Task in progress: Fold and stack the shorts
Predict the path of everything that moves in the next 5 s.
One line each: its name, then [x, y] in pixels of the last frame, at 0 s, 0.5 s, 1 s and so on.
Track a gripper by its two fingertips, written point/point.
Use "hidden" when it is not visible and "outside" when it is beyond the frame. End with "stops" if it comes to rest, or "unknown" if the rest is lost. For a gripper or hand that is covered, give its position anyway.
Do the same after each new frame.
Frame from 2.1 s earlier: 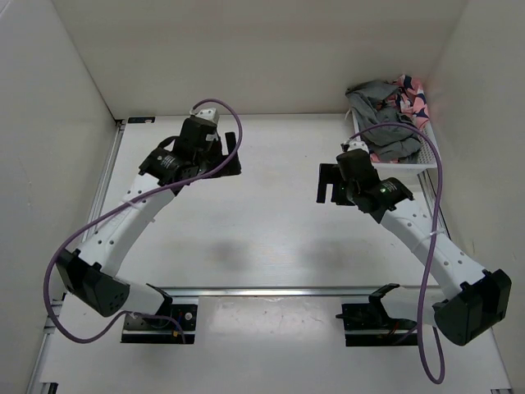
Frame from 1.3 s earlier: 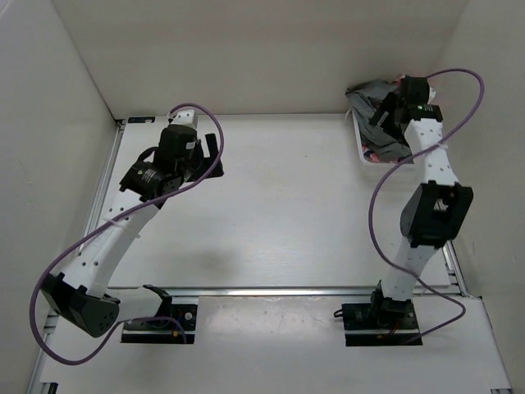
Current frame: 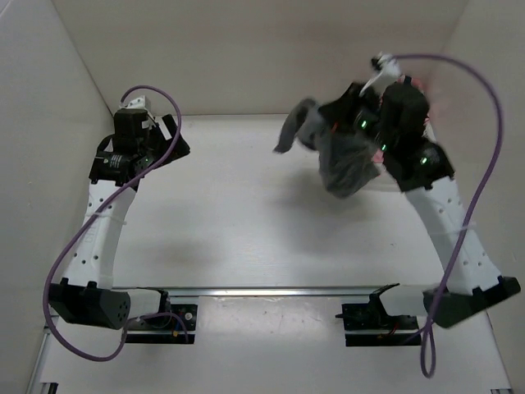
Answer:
grey shorts: [335, 148] [273, 210] [277, 212] [278, 210] [280, 182] [255, 149] [253, 198] [253, 198] [253, 198] [254, 196] [258, 194]
robot's left gripper: [161, 157]/[188, 146] [189, 193]/[205, 187] [196, 219]/[219, 209] [211, 206]/[213, 206] [194, 147]/[194, 147] [168, 128]/[168, 128] [172, 233]/[191, 213] [170, 255]/[185, 233] [174, 245]/[177, 240] [172, 232]/[172, 232] [166, 211]/[166, 211]
robot's right gripper: [321, 108]/[321, 108] [314, 204]/[315, 204] [306, 249]/[323, 267] [296, 243]/[305, 254] [317, 136]/[317, 136] [328, 138]/[328, 138] [323, 232]/[341, 243] [310, 246]/[321, 263] [305, 243]/[312, 253] [320, 246]/[320, 246] [332, 233]/[332, 233]

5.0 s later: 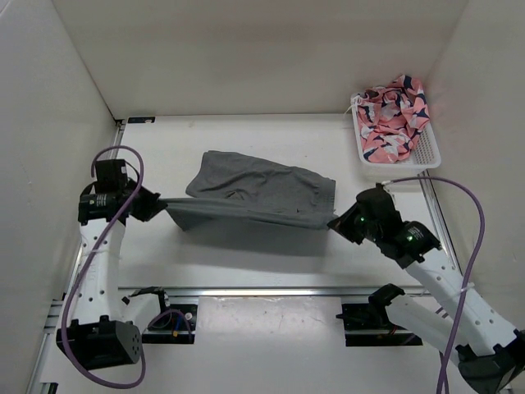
grey shorts: [258, 194] [266, 209] [265, 199] [265, 190] [267, 187] [267, 187] [267, 190] [264, 209] [264, 211] [263, 210] [269, 209]
robot's left gripper: [164, 205]/[164, 205] [169, 236]/[169, 236] [177, 179]/[177, 179] [196, 141]/[212, 129] [183, 186]/[205, 174] [194, 194]/[206, 188] [196, 176]/[196, 176] [187, 210]/[200, 205] [183, 197]/[196, 192] [196, 202]/[197, 202] [204, 210]/[208, 208]
robot's right gripper: [332, 224]/[332, 224] [339, 250]/[339, 250] [337, 216]/[337, 216] [335, 168]/[354, 179] [330, 193]/[350, 209] [324, 205]/[335, 216] [332, 203]/[332, 204] [330, 227]/[351, 241] [330, 222]/[346, 233] [330, 224]/[330, 224] [339, 199]/[339, 199]

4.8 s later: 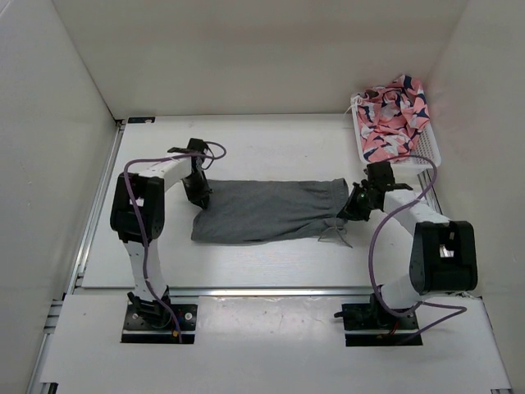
grey shorts: [270, 211] [269, 207] [274, 209] [277, 211] [277, 210] [266, 209] [245, 214] [232, 216] [229, 217] stops
robot's left gripper: [205, 207]/[205, 207] [193, 209]/[198, 206] [196, 213]/[201, 211] [197, 212]/[201, 210] [190, 212]/[195, 210] [202, 213]/[202, 213] [204, 213]/[204, 213] [204, 213]/[204, 213] [174, 210]/[194, 198] [182, 191]/[200, 183] [212, 197]/[228, 194]
robot's right gripper: [339, 216]/[339, 216] [334, 188]/[334, 188] [337, 206]/[360, 219] [341, 220]/[355, 239] [343, 215]/[348, 225] [336, 202]/[339, 203] [262, 181]/[265, 180] [225, 206]/[228, 204] [201, 221]/[223, 203] [256, 210]/[275, 204] [281, 213]/[303, 218]

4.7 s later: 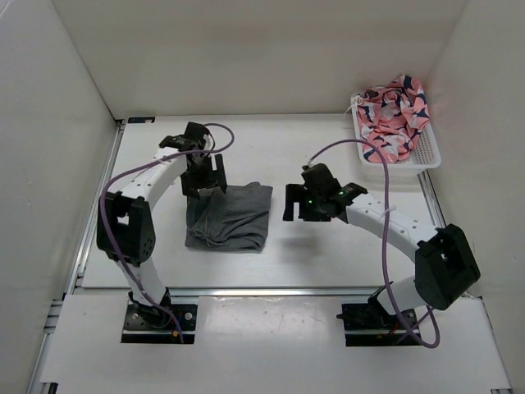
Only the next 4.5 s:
grey shorts: [228, 218] [226, 216] [217, 215] [211, 214] [230, 216] [231, 218] [231, 218] [233, 216] [242, 213] [249, 211]
robot's left gripper: [200, 197]/[223, 191] [220, 195]/[220, 195] [196, 185]/[196, 185] [189, 189]/[189, 189] [204, 190]/[204, 190] [204, 200]/[204, 200] [186, 195]/[206, 188] [197, 209]/[197, 209] [180, 185]/[201, 177] [157, 181]/[182, 170]
robot's right gripper: [284, 218]/[308, 218] [270, 207]/[291, 213] [250, 203]/[269, 207] [233, 210]/[235, 210] [259, 209]/[260, 209] [274, 217]/[295, 218] [264, 190]/[265, 190] [257, 201]/[257, 201] [260, 177]/[286, 176] [332, 184]/[363, 190]

